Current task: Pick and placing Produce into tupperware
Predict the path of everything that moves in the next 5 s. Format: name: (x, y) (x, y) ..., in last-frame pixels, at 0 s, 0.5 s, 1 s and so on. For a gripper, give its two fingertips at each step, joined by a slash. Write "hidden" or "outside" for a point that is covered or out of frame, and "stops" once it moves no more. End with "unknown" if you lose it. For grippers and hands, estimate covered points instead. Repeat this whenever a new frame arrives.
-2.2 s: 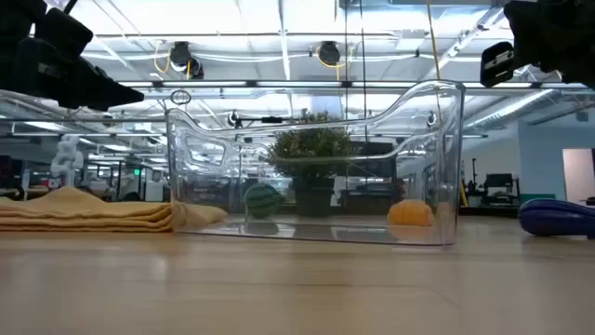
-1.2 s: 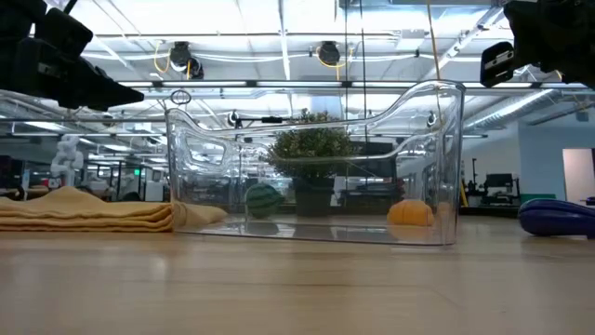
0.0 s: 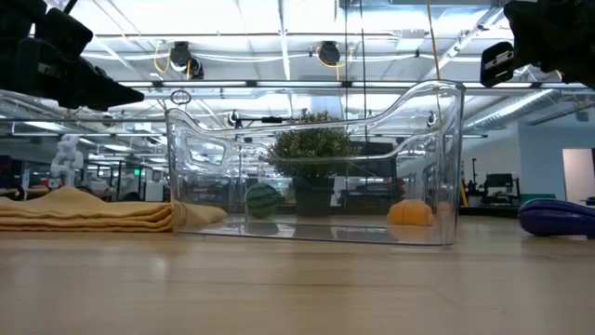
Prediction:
robot's left gripper: (142, 98)/(140, 97) (142, 98)/(140, 97) (142, 98)/(140, 97) (142, 96)/(141, 95) (143, 93)/(142, 92) (145, 76)/(144, 75) (149, 83)/(149, 82) (148, 93)/(148, 91) (149, 86)/(149, 85) (153, 102)/(154, 100) (172, 81)/(174, 79)
robot's right gripper: (508, 13)/(508, 13) (508, 13)/(508, 13) (508, 13)/(508, 13) (508, 13)/(508, 13) (508, 11)/(508, 11) (508, 10)/(508, 10) (481, 26)/(481, 26) stops

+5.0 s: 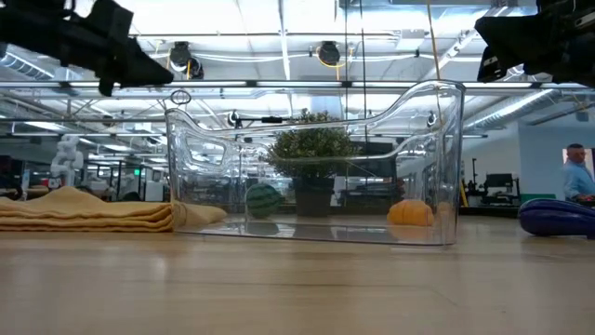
robot's left gripper: (172, 81)/(174, 79) (199, 102)/(207, 95) (217, 94)/(224, 83) (246, 72)/(252, 59) (262, 97)/(268, 86) (255, 137)/(263, 132) (252, 155)/(262, 150) (252, 165)/(263, 160) (255, 176)/(266, 171) (261, 176)/(269, 177) (257, 176)/(268, 177)

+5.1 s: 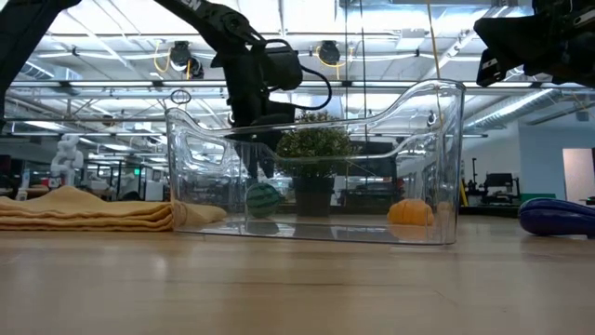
robot's left gripper: (256, 177)/(269, 177) (246, 179)/(266, 177) (247, 178)/(268, 177) (255, 170)/(262, 172) (258, 163)/(264, 164) (263, 164)/(272, 164) (260, 178)/(269, 181) (256, 186)/(266, 191) (260, 189)/(270, 193) (260, 206)/(268, 212) (262, 206)/(268, 211)

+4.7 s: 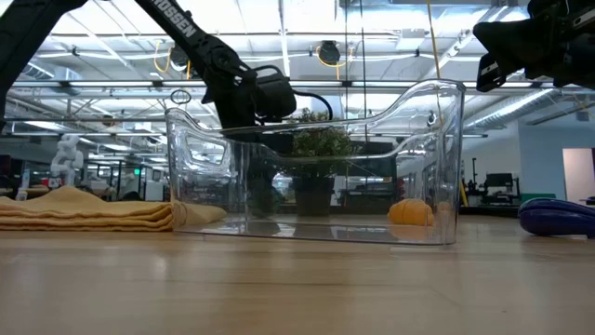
green striped toy watermelon: (262, 200) (262, 200) (261, 178) (261, 157) (259, 130) (249, 86) (239, 43) (220, 0) hidden (170, 0) (161, 2)
robot's left gripper: (261, 206)/(270, 212) (262, 206)/(268, 210) (259, 198)/(265, 203) (263, 166)/(269, 167) (259, 140)/(264, 136) (265, 108)/(267, 99) (263, 76)/(263, 63) (231, 14)/outside outside (182, 14)/outside (179, 16)/outside

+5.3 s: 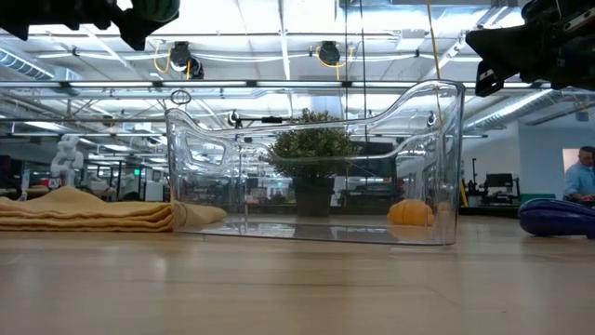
green striped toy watermelon: (155, 3) (164, 19) (172, 34) (198, 40) (247, 46) (275, 71) (281, 95) (285, 120) (278, 143) (278, 140) (279, 145)
robot's left gripper: (176, 14)/outside (181, 50)/(164, 27) (182, 51)/(168, 28) (210, 53)/(203, 28) (262, 51)/(257, 25) (288, 84)/(284, 62) (303, 90)/(292, 71) (295, 136)/(277, 126) (289, 154)/(268, 151) (292, 150)/(268, 148) (293, 148)/(268, 143)

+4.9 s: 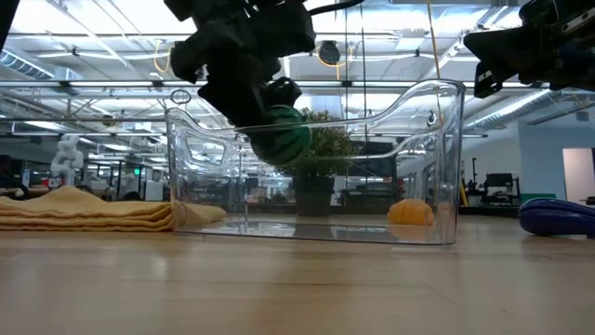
green striped toy watermelon: (280, 136) (276, 181) (275, 181) (273, 187) (272, 196) (277, 196) (289, 195) (293, 195) (292, 195) (284, 196) (275, 196)
clear plastic container: (315, 173) (304, 171) stops
robot's left gripper: (294, 147)/(270, 143) (290, 188)/(264, 190) (290, 188)/(263, 190) (289, 190)/(262, 190) (292, 188)/(264, 189) (304, 140)/(281, 140) (271, 115)/(268, 115) (269, 56)/(269, 56) outside outside outside

